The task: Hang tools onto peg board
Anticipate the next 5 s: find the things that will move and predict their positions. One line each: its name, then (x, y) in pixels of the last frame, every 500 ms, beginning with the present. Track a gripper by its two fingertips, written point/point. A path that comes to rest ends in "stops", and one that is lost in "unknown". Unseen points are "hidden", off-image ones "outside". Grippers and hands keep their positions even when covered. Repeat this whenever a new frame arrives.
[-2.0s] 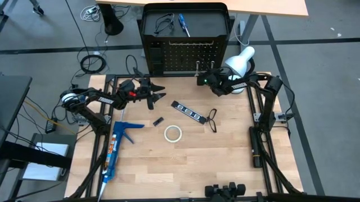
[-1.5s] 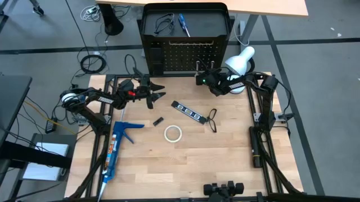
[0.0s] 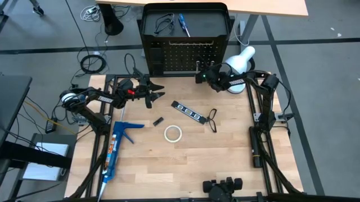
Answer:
robot's right gripper: (205, 74)/(211, 74) (207, 74)/(211, 74) (208, 74)/(210, 74) (207, 76)/(209, 75) (207, 76)/(208, 76) (205, 75)/(206, 75) (204, 82)/(205, 81) (204, 81)/(212, 80) (205, 78)/(212, 77) (206, 77)/(213, 75) (206, 75)/(214, 74)

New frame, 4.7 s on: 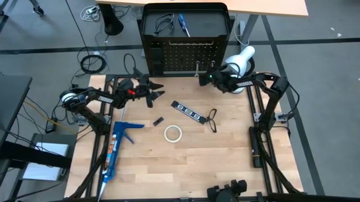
robot's left gripper: (164, 86)/(165, 92) (164, 84)/(166, 90) (164, 84)/(166, 90) (164, 84)/(166, 91) (164, 84)/(166, 91) (165, 85)/(166, 91) (165, 85)/(166, 91) (165, 86)/(166, 92) (169, 89)/(170, 95) (174, 79)/(177, 85) (189, 77)/(191, 82)
robot's right gripper: (206, 76)/(213, 74) (203, 77)/(210, 76) (203, 78)/(211, 77) (194, 78)/(201, 76) (193, 76)/(200, 75) (192, 75)/(199, 74) (192, 74)/(199, 73) (193, 75)/(199, 73) (194, 81)/(200, 78) (202, 87)/(208, 83) (200, 86)/(205, 82)

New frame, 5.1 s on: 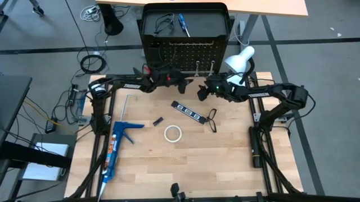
robot's left gripper: (190, 76)/(193, 81) (188, 73)/(192, 77) (193, 77)/(198, 81) (198, 77)/(204, 79) (199, 73)/(205, 74) (199, 72)/(204, 73) (198, 69)/(203, 70) (198, 68)/(204, 69) (202, 74)/(207, 75) (194, 75)/(198, 76) (157, 72)/(160, 73)
robot's right gripper: (199, 86)/(204, 82) (198, 86)/(203, 82) (205, 79)/(209, 76) (213, 79)/(217, 76) (216, 79)/(219, 76) (218, 76)/(222, 73) (219, 75)/(222, 72) (219, 76)/(222, 72) (217, 80)/(221, 76) (220, 71)/(224, 67) (204, 81)/(207, 78)

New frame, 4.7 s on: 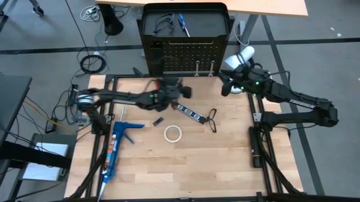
robot's left gripper: (181, 78)/(185, 78) (150, 68)/(153, 69) (150, 67)/(152, 69) (152, 63)/(154, 65) (159, 54)/(160, 56) (162, 27)/(164, 29) (159, 9)/(162, 10) (164, 4)/(167, 5) (164, 8)/(168, 10) (164, 13)/(169, 17) (165, 20)/(170, 25)
robot's right gripper: (217, 74)/(221, 71) (194, 82)/(197, 79) (186, 82)/(189, 80) (175, 86)/(178, 82) (178, 87)/(180, 83) (194, 87)/(196, 83) (195, 87)/(197, 83) (195, 87)/(197, 83) (209, 74)/(212, 70) stops

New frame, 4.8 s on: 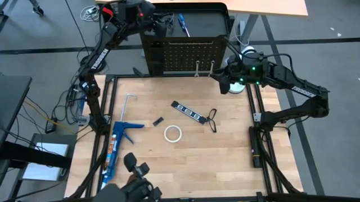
black-framed glasses: (165, 24) (165, 24) hidden hidden hidden hidden (169, 101) (166, 104) (164, 106) (162, 108) (162, 109)
robot's left gripper: (163, 16)/(168, 20) (165, 24)/(169, 29) (165, 27)/(166, 28) (165, 10)/(166, 11) (166, 24)/(166, 24) (173, 85)/(173, 86) (170, 110)/(170, 111) (165, 112)/(165, 112) (162, 112)/(165, 114) (162, 103)/(167, 109) (168, 77)/(174, 83)
robot's right gripper: (210, 76)/(213, 72) (210, 77)/(212, 73) (210, 77)/(212, 73) (210, 76)/(212, 72) (214, 61)/(218, 57) (214, 59)/(217, 54) (219, 59)/(222, 54) (221, 63)/(224, 59) stops

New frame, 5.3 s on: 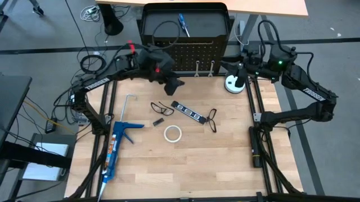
robot's left gripper: (178, 76)/(183, 82) (174, 45)/(178, 54) (149, 34)/(155, 44) (145, 33)/(151, 42) (145, 36)/(152, 45) (144, 36)/(151, 44) (143, 35)/(150, 44) (142, 35)/(149, 43) (136, 32)/(143, 41) (132, 29)/(140, 38) (148, 39)/(153, 47)
robot's right gripper: (219, 63)/(221, 58) (200, 40)/(203, 36) (181, 24)/(185, 21) (178, 8)/(183, 5) (180, 13)/(185, 10) (184, 21)/(188, 18) (193, 10)/(197, 7) (195, 5)/(200, 1) (197, 0)/outside (181, 3)/outside outside

